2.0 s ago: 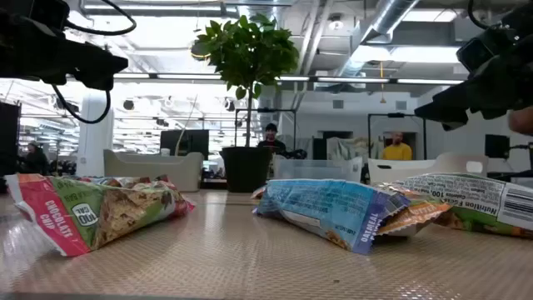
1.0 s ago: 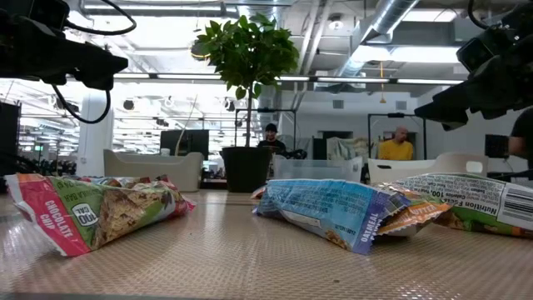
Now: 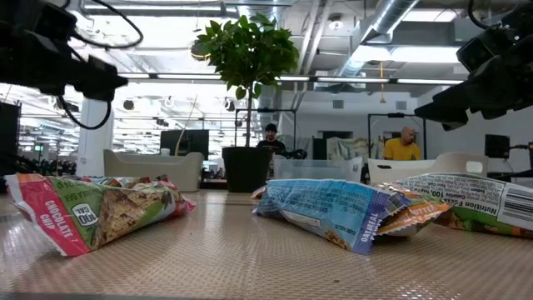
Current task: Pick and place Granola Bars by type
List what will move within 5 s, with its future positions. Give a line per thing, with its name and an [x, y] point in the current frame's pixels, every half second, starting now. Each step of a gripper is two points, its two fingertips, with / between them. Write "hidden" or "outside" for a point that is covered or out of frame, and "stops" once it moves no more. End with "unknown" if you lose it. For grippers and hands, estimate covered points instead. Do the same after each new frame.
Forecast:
green and pink granola bar: [117, 187] [117, 187] [117, 187] [117, 187] [124, 181] [142, 167] [187, 103] [152, 122] [151, 148] hidden hidden
robot's left gripper: [127, 84]/[102, 77] [139, 131]/[127, 133] [125, 162]/[122, 168] [102, 189]/[99, 198] [99, 194]/[96, 201] [147, 174]/[147, 175] [192, 105]/[193, 106] [154, 126]/[156, 127] [156, 152]/[157, 154] [164, 142]/[170, 148] [182, 112]/[172, 114]

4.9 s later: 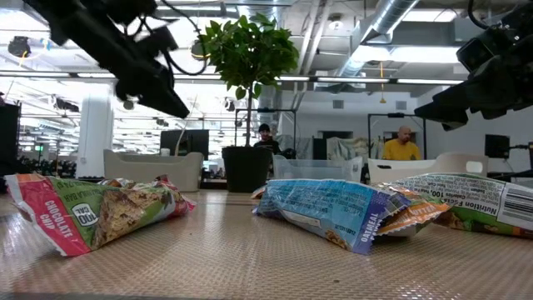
blue and orange granola bar: [107, 191] [107, 191] [107, 191] [118, 177] [172, 106] [219, 63] [257, 70] [301, 91] [318, 119] [316, 151] [315, 176]
robot's left gripper: [189, 113]/[186, 116] [116, 126]/[80, 132] [125, 171]/[90, 187] [130, 191]/[99, 206] [146, 170]/[142, 172] [242, 42]/[242, 43] [251, 59]/[253, 59] [315, 79]/[316, 81] [318, 131]/[318, 134] [316, 127]/[319, 137] [331, 107]/[336, 117]

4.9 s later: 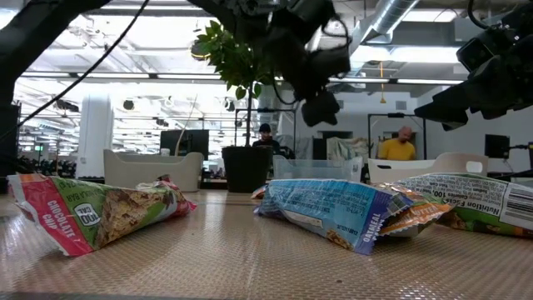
blue and orange granola bar: [273, 193] [273, 193] [273, 193] [273, 193] [273, 191] [276, 190] [305, 163] [313, 137] [300, 131] [299, 157] [302, 164]
robot's left gripper: [331, 111]/[335, 121] [299, 120]/[305, 127] [271, 152]/[284, 157] [263, 175]/[278, 179] [265, 192]/[280, 194] [274, 196]/[285, 197] [313, 173]/[316, 173] [335, 114]/[338, 114] [306, 122]/[309, 124] [304, 119]/[312, 124] [319, 111]/[332, 119]

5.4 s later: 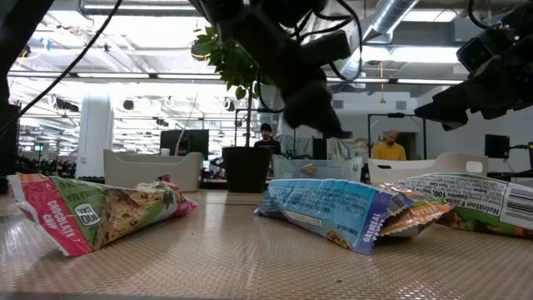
green and orange granola bar: [145, 194] [145, 194] [145, 194] [145, 194] [146, 194] [148, 193] [254, 109] [286, 92] [311, 93] [323, 123] [336, 152]
robot's left gripper: [340, 124]/[343, 136] [231, 151]/[201, 155] [144, 168]/[102, 173] [163, 191]/[125, 205] [162, 196]/[135, 206] [159, 196]/[152, 199] [259, 109]/[258, 113] [289, 68]/[292, 70] [322, 85]/[324, 87] [331, 119]/[332, 122] [327, 134]/[331, 139]

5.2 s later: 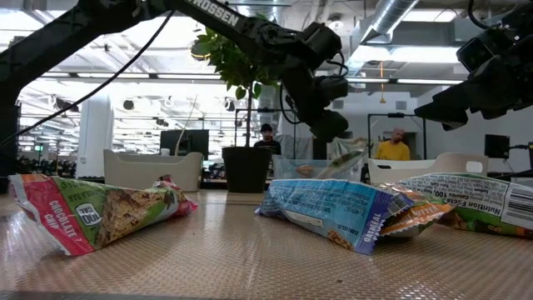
green granola bar with nutrition label: [473, 203] [473, 203] [473, 203] [473, 203] [473, 203] [473, 203] [473, 203] [474, 197] [477, 163] [480, 130] [429, 105]
robot's left gripper: [323, 131]/[330, 140] [346, 121]/[353, 130] [352, 125]/[360, 131] [353, 123]/[356, 128] [372, 101]/[365, 112] [414, 62]/[394, 84] [453, 111]/[434, 140] [458, 156]/[440, 189] [463, 191]/[448, 227] [462, 206]/[459, 215] [408, 92]/[410, 97]

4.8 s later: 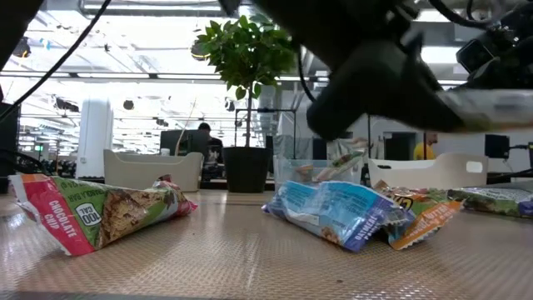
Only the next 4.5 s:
green granola bar with nutrition label: [481, 110] [351, 97] [318, 116] [330, 138] [334, 148] [339, 158] stops
robot's left gripper: [458, 118]/[458, 126] [340, 101]/[341, 103] [309, 116]/[311, 118] [312, 134]/[315, 137] [306, 131]/[314, 140] [334, 114]/[344, 126] [360, 109]/[374, 120] [333, 137]/[357, 141] [310, 162]/[337, 164] [309, 171]/[336, 173]

